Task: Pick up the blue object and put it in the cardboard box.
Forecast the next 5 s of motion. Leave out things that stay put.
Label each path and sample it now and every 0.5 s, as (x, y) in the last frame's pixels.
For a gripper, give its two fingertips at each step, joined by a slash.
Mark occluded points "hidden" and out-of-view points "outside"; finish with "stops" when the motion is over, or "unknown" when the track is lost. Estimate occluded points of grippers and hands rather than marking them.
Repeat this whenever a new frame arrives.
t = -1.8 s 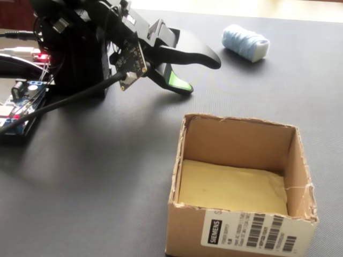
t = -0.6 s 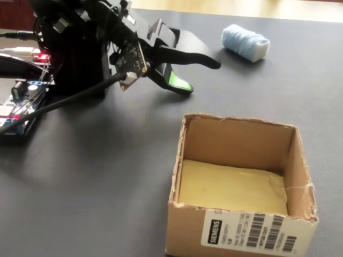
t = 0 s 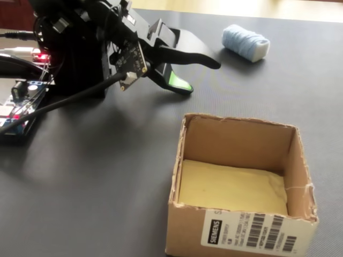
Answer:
black robot gripper: (191, 91)/(219, 66) (191, 91)/(219, 66) (191, 91)/(219, 66) (191, 91)/(219, 65) (191, 87)/(218, 61) (186, 75)/(212, 45) (179, 66)/(202, 34) (196, 52)/(222, 22) (222, 37)/(253, 9) (224, 45)/(256, 20) (225, 53)/(257, 31)

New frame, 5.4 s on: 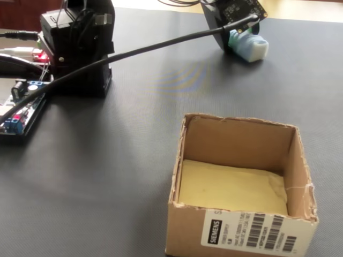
light blue yarn spool: (248, 43) (254, 46) (260, 48) (266, 51) (266, 59) (253, 90) (242, 129) (247, 154) (252, 180) (253, 185) (253, 185)
black robot gripper: (229, 53)/(256, 33) (236, 55)/(264, 35) (244, 57)/(271, 37) (251, 59)/(279, 39) (247, 67)/(283, 49) (234, 95)/(271, 83) (227, 111)/(261, 100) (237, 89)/(270, 67) (248, 66)/(279, 33) (230, 72)/(260, 40) (206, 86)/(235, 57)

